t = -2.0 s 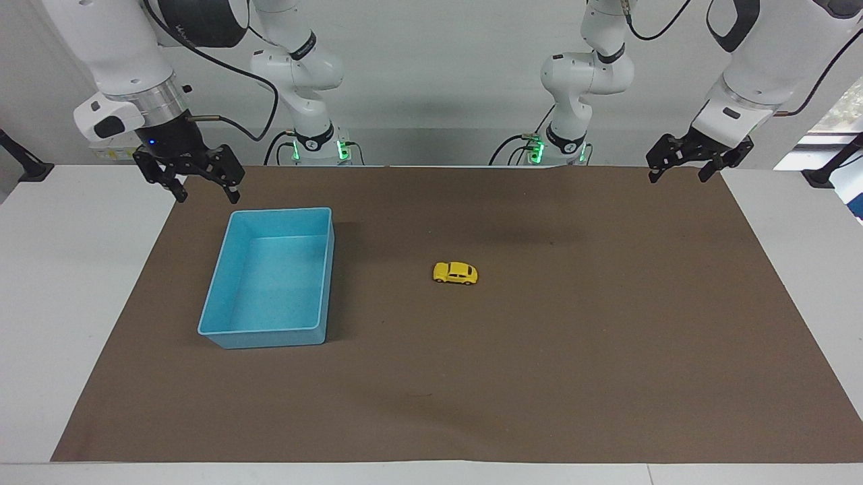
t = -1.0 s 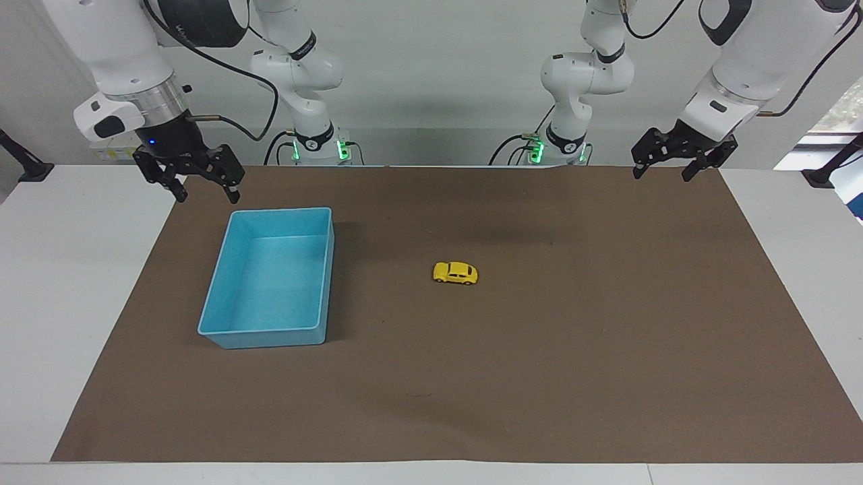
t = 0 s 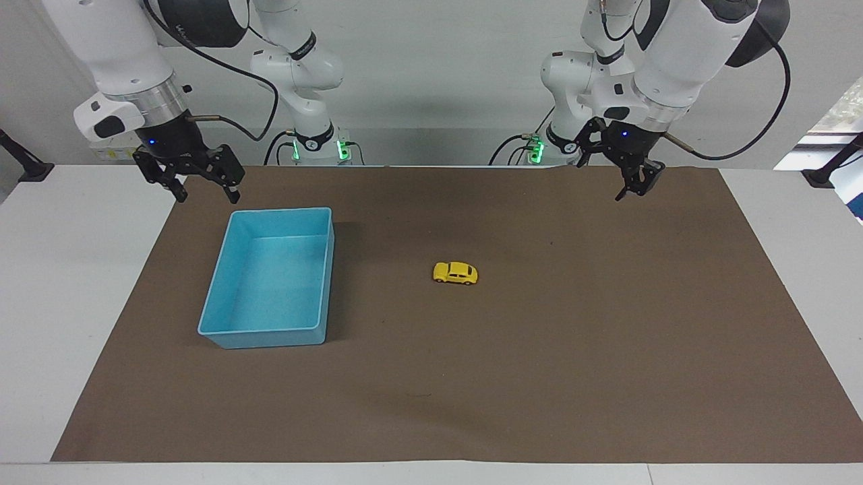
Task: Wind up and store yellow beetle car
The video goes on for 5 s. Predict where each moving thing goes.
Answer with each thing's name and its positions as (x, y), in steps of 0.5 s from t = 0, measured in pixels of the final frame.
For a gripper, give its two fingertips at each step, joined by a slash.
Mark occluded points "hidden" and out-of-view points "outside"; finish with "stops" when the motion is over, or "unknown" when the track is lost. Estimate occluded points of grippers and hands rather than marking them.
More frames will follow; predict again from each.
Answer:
yellow beetle toy car: (456, 273) (456, 273) (456, 273) (456, 273) (456, 273) (456, 273) (455, 273) (458, 275) (505, 280) (526, 282) (526, 283)
robot's left gripper: (585, 167)/(622, 196) (559, 190)/(584, 225) (513, 232)/(526, 266) (477, 241)/(483, 274) (458, 250)/(462, 280) (457, 264)/(459, 280) (457, 266)/(459, 280) (477, 268)/(479, 282) (515, 273)/(518, 288) (539, 276)/(543, 291) (542, 271)/(548, 295)

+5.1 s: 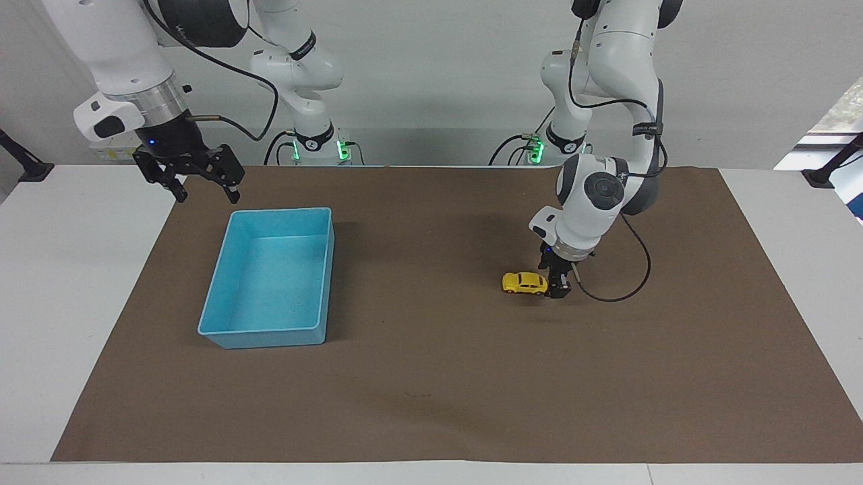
yellow beetle toy car: (525, 283) (448, 278) (359, 272) stops
robot's left gripper: (549, 267)/(557, 297) (566, 262)/(582, 296) (597, 256)/(635, 281) (627, 244)/(673, 251) (669, 189)/(713, 190) (671, 180)/(715, 179) (684, 179)/(728, 176) stops
robot's right gripper: (185, 198)/(234, 200) (185, 198)/(234, 200) (185, 198)/(234, 200) (185, 198)/(234, 200) (191, 188)/(239, 189) (195, 179)/(245, 174) (239, 191)/(282, 164) (269, 202)/(294, 169) (302, 226)/(318, 192) (330, 249)/(341, 217) (350, 260)/(357, 230)

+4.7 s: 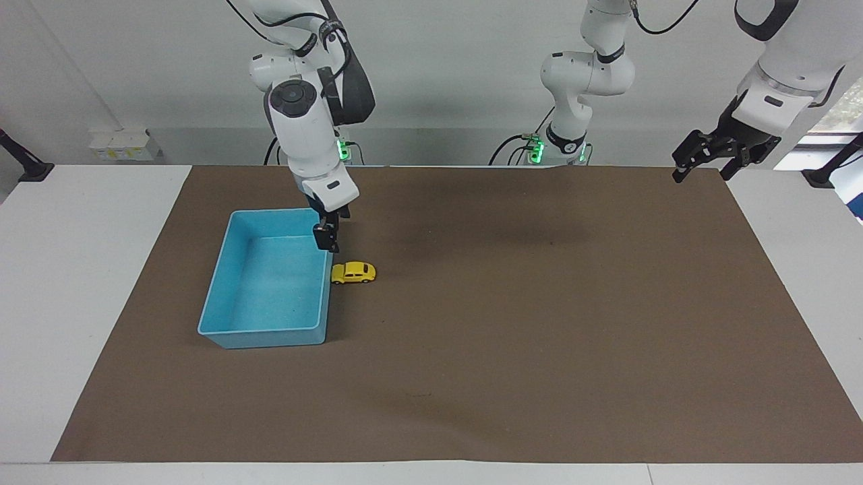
yellow beetle toy car: (353, 272) (353, 272) (353, 272) (353, 272) (353, 273) (373, 268) (342, 255) (302, 244) (277, 248) (273, 261) (276, 267)
robot's right gripper: (336, 251)/(346, 220) (352, 266)/(359, 236) (353, 279)/(360, 251) (354, 276)/(356, 263) (367, 283)/(370, 270) (375, 267)/(378, 252) (327, 253)/(329, 237) (282, 247)/(284, 232) (274, 256)/(277, 242) (274, 267)/(277, 253) (278, 272)/(281, 259)

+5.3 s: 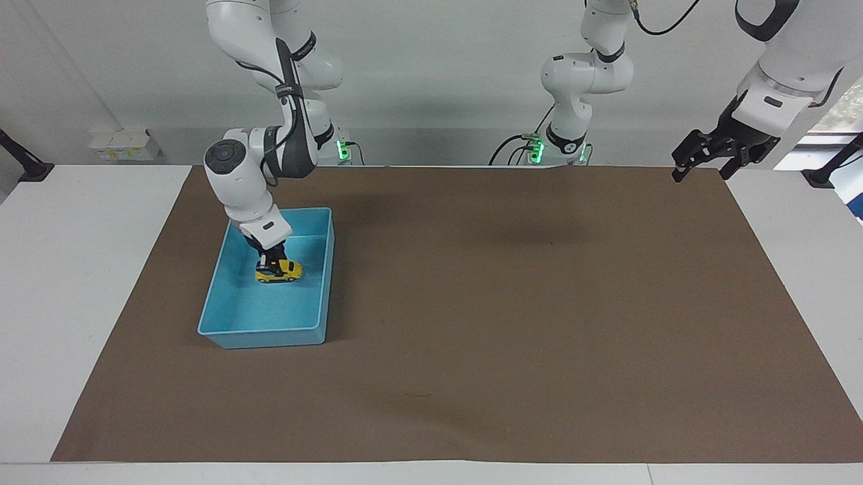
robot's right gripper: (278, 274)/(282, 261) (279, 282)/(283, 261) (270, 281)/(282, 249) (248, 266)/(274, 234) (223, 235)/(268, 217) (221, 219)/(269, 213) (219, 208)/(268, 204) (215, 206)/(263, 204) stops

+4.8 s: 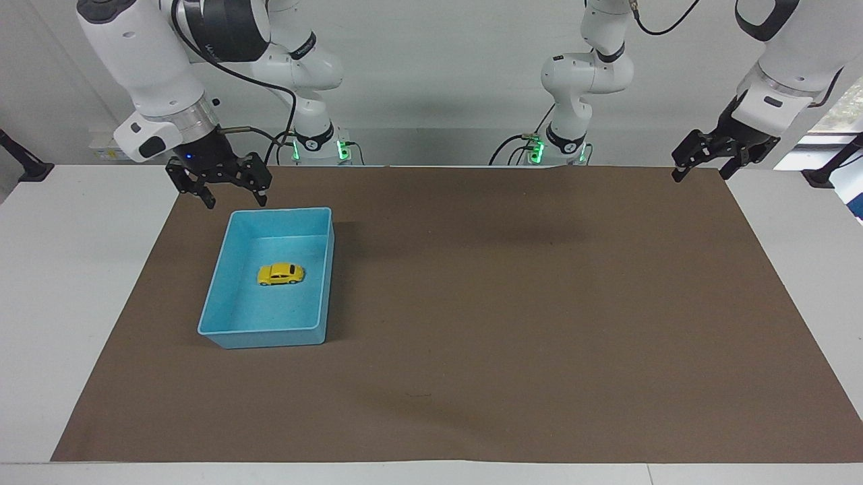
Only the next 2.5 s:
robot's right gripper: (215, 204)/(263, 202) (213, 204)/(261, 202) (217, 206)/(264, 190) (231, 229)/(267, 202) (242, 256)/(268, 226) (231, 254)/(264, 226)

